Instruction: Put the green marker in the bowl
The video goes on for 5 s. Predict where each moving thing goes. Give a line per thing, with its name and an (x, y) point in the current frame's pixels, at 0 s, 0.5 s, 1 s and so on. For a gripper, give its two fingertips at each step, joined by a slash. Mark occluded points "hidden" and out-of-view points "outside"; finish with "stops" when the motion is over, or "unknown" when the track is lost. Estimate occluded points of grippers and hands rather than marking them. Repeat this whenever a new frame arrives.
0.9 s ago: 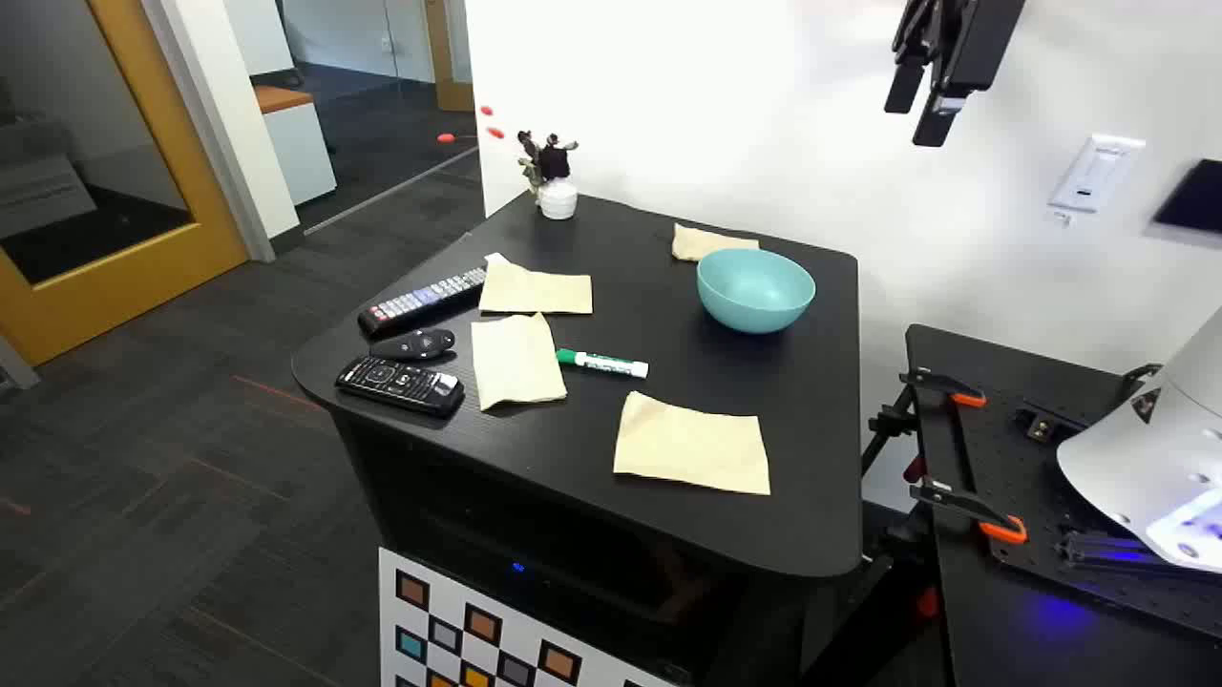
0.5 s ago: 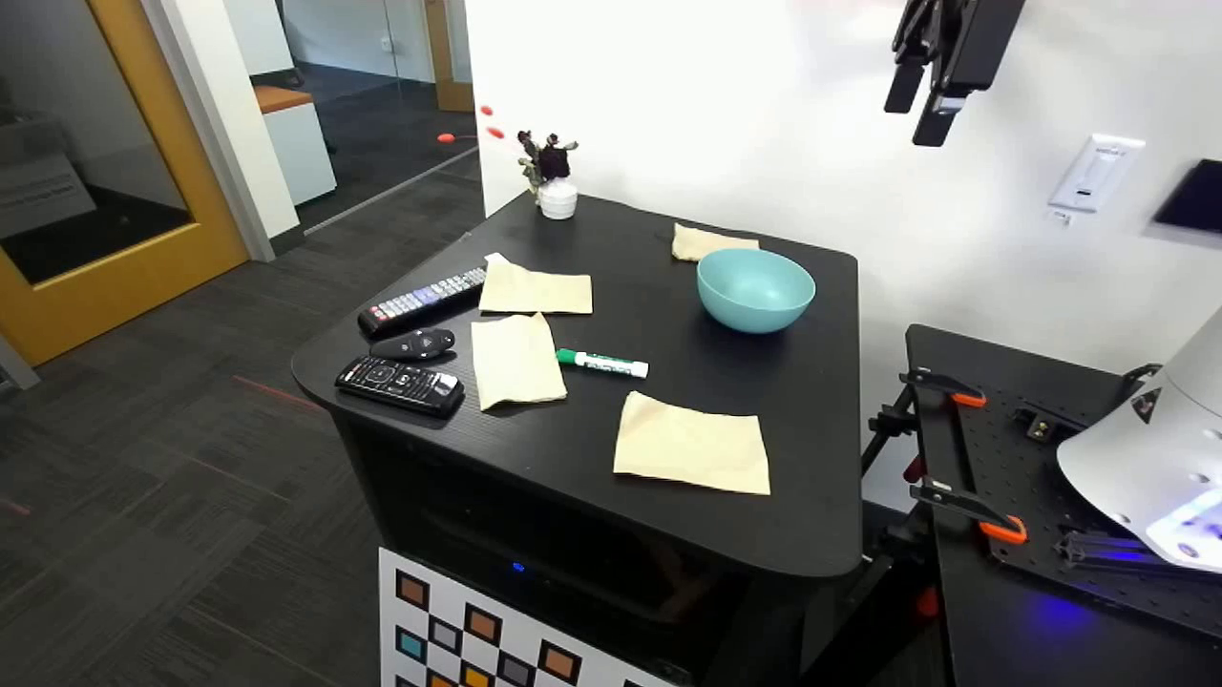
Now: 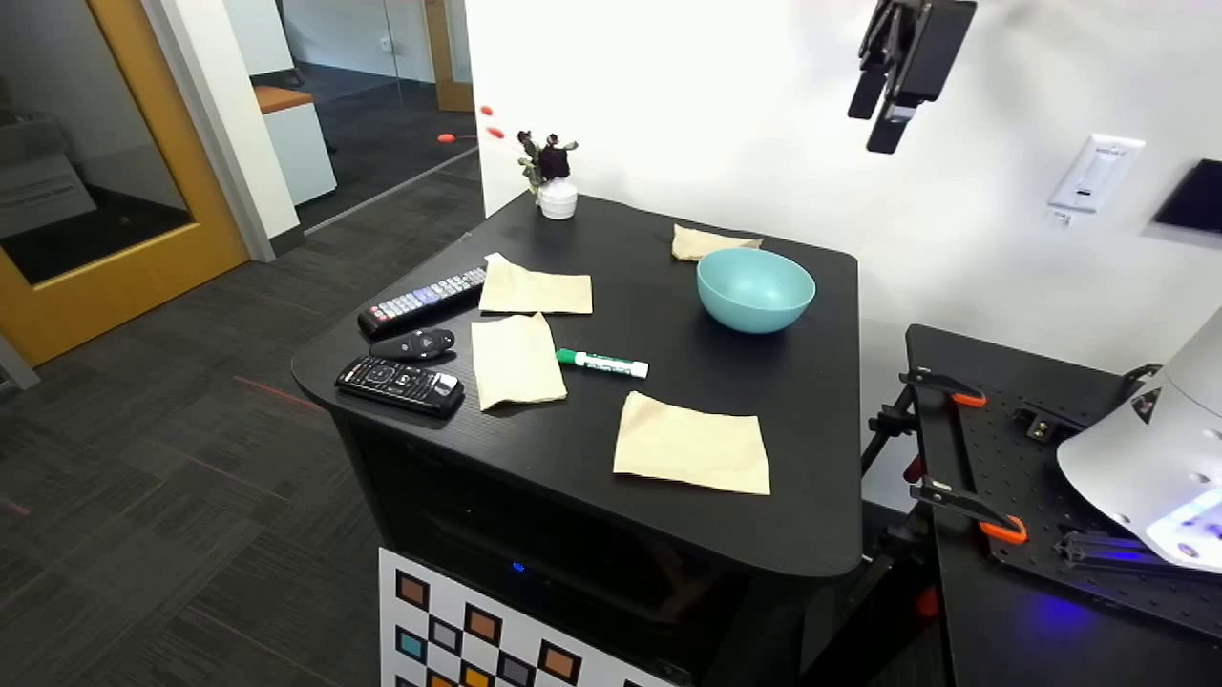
green and white marker: (601, 363) (601, 363) (601, 363) (601, 363) (601, 363) (601, 363) (601, 363) (601, 363) (598, 349) (610, 276) (680, 244)
gripper: (857, 117)/(879, 148) (750, 165)/(749, 198) (678, 223)/(666, 258) (643, 268)/(628, 305) (616, 300)/(599, 339) (605, 323)/(587, 364) (602, 335)/(585, 377) (597, 352)/(588, 373) (590, 345)/(585, 354) (601, 271)/(593, 277) (669, 220)/(658, 223)

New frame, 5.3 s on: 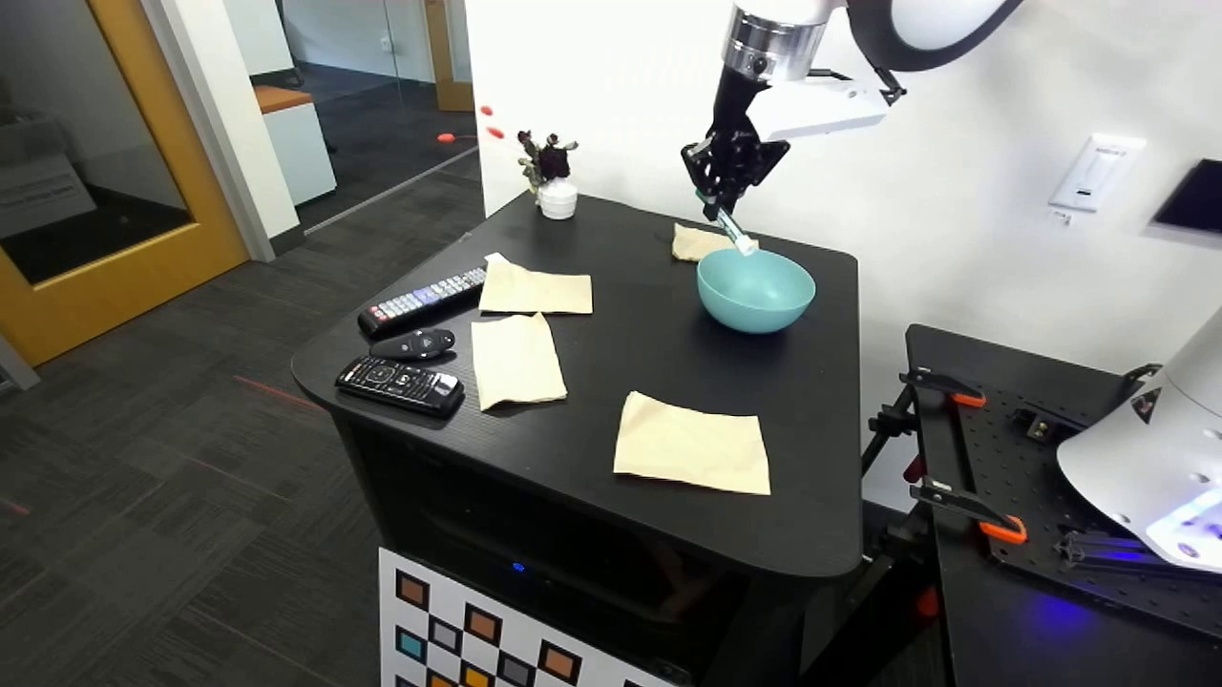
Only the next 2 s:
green and white marker: (729, 225) (751, 227) (772, 229) (786, 236) (773, 261)
gripper: (721, 213)/(709, 215) (762, 208)/(750, 210) (781, 213)/(770, 215) (784, 225)/(773, 227) (773, 246)/(758, 249)

